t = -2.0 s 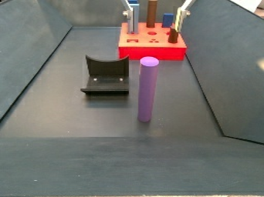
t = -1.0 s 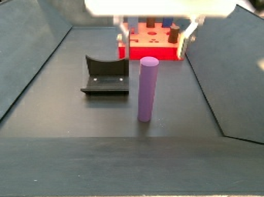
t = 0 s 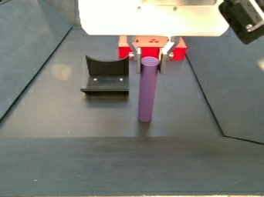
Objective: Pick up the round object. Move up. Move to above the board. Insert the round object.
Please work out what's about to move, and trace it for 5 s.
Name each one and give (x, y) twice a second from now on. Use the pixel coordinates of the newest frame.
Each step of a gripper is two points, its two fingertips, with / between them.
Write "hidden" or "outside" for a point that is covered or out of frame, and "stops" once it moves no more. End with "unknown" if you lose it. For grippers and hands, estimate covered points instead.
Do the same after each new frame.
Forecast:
purple cylinder: (148, 89) (149, 89) (146, 88) (154, 65) (164, 42) (165, 24) (156, 14) (152, 7) (150, 1) (149, 0) (149, 3)
gripper: (140, 71)/(160, 71) (141, 71)/(161, 71) (138, 68)/(159, 68) (141, 47)/(164, 47) (158, 7)/(182, 6) outside outside outside outside outside outside

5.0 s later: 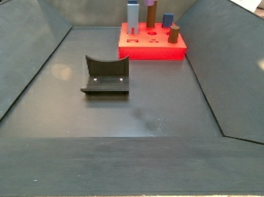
purple cylinder: (149, 3) (148, 7) (147, 9) (147, 10) (148, 12) (149, 15) (150, 16) stops

